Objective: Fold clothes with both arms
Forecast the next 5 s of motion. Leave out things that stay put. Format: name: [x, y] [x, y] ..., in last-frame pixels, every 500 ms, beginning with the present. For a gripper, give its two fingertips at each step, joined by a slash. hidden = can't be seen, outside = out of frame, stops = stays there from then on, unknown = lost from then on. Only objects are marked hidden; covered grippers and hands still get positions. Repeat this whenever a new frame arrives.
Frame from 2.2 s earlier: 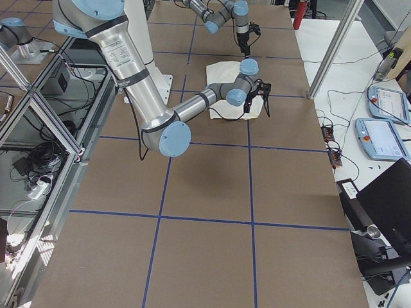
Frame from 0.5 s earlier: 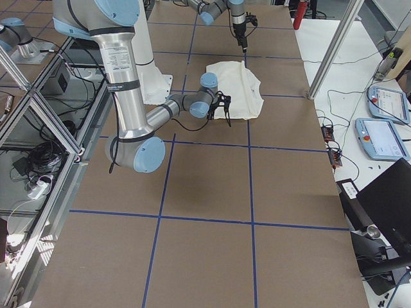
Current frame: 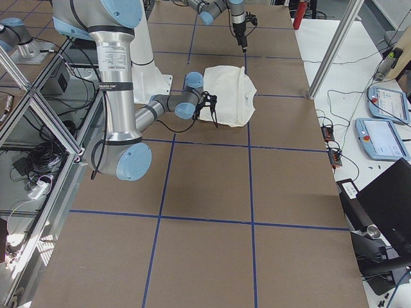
cream folded shirt: [227, 96] [216, 100] [204, 105] [202, 106] [202, 106] [202, 106] [202, 106] [202, 106] [203, 105] [213, 101] [222, 96]
robot's left gripper: [240, 46]/[244, 52] [239, 46]/[244, 52] [238, 47]/[242, 54] [218, 58]/[223, 64] [198, 68]/[204, 74] [197, 72]/[202, 78] [198, 73]/[203, 79] [200, 75]/[204, 79] [201, 76]/[203, 78] [210, 72]/[210, 73] [233, 69]/[234, 69]
robot's right gripper: [198, 117]/[198, 118] [171, 118]/[171, 119] [162, 112]/[161, 116] [183, 98]/[179, 112] [194, 92]/[191, 107] [195, 92]/[192, 106] [196, 92]/[192, 107] stops

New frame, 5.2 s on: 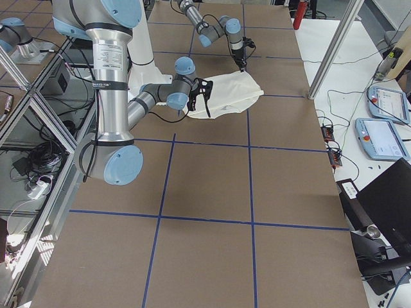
cream folded shirt: [225, 94] [230, 94] [234, 93] stops
robot's left gripper: [241, 71]/[241, 71] [256, 76]/[256, 76] [265, 77]/[266, 77] [267, 75]/[269, 77] [264, 68]/[268, 73] [252, 56]/[256, 61] [244, 51]/[247, 56] [242, 51]/[245, 56] [241, 52]/[244, 57] stops
robot's right gripper: [198, 95]/[194, 109] [198, 95]/[195, 110] [199, 96]/[195, 111] [200, 98]/[196, 112] [202, 99]/[198, 113] [207, 94]/[204, 106] [204, 90]/[203, 100] [200, 93]/[200, 102] [198, 96]/[198, 104] [197, 99]/[197, 106] [199, 101]/[198, 108]

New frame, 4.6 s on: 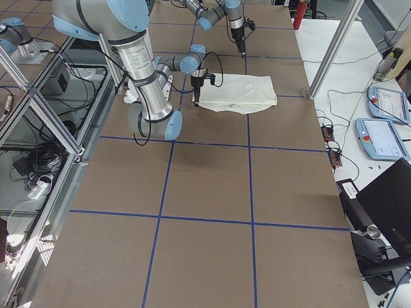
robot's left gripper: [241, 53]/[244, 58] [239, 54]/[243, 59] [238, 55]/[241, 61] [238, 56]/[241, 61] [228, 61]/[232, 66] [201, 69]/[208, 73] [194, 71]/[201, 76] [194, 72]/[201, 77] [195, 74]/[199, 77] stops
robot's right gripper: [197, 100]/[197, 107] [200, 102]/[199, 109] [203, 106]/[202, 112] [205, 109]/[205, 117] [207, 96]/[208, 105] [208, 86]/[209, 97] stops

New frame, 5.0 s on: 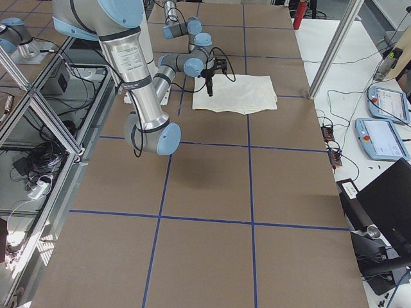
robot's right gripper: [210, 85]/[211, 96] [210, 85]/[211, 96] [207, 86]/[205, 97] [201, 91]/[196, 101] [200, 95]/[194, 105] [199, 98]/[194, 107] [199, 99]/[194, 109] [198, 101]/[193, 110] [198, 100]/[193, 109] [198, 101]/[195, 107] [199, 103]/[197, 106]

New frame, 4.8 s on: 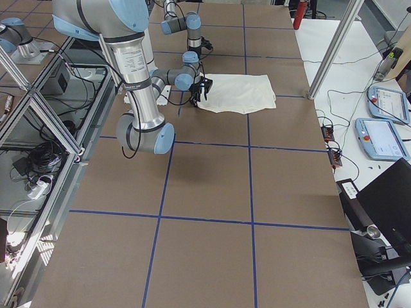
cream folded shirt: [234, 92] [234, 92] [234, 92] [234, 92] [229, 91] [225, 90] [223, 90] [228, 90] [232, 90] stops
robot's left gripper: [196, 73]/[196, 73] [196, 73]/[196, 73] [196, 73]/[196, 73] [195, 73]/[195, 73] [182, 71]/[182, 71] [179, 65]/[179, 65] [200, 59]/[201, 59] [229, 58]/[229, 58] [240, 64]/[241, 64] [245, 58]/[252, 62] [245, 59]/[250, 63]
robot's right gripper: [199, 102]/[196, 107] [199, 102]/[197, 105] [198, 100]/[198, 101] [197, 100]/[197, 101] [186, 94]/[185, 95] [186, 89]/[186, 90] [212, 86]/[211, 87] [236, 88]/[235, 89] [245, 93]/[244, 95] [255, 90]/[250, 100] [260, 89]/[255, 101]

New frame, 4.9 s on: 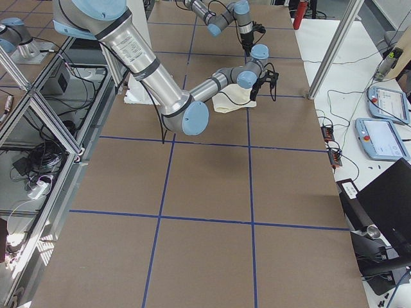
robot's left gripper: [247, 58]/[253, 62] [232, 68]/[236, 70] [225, 73]/[230, 75] [219, 77]/[223, 79] [215, 76]/[218, 78] [205, 78]/[208, 80] [200, 73]/[201, 74] [204, 63]/[206, 64] [229, 38]/[230, 41] [242, 8]/[240, 15] outside/[230, 1]
robot's right gripper: [259, 89]/[254, 101] [259, 90]/[255, 102] [259, 91]/[256, 103] [260, 91]/[256, 103] [260, 92]/[256, 104] [261, 92]/[257, 104] [263, 92]/[259, 105] [264, 98]/[261, 111] [260, 123]/[260, 137] [244, 156]/[247, 173] [220, 179]/[221, 200]

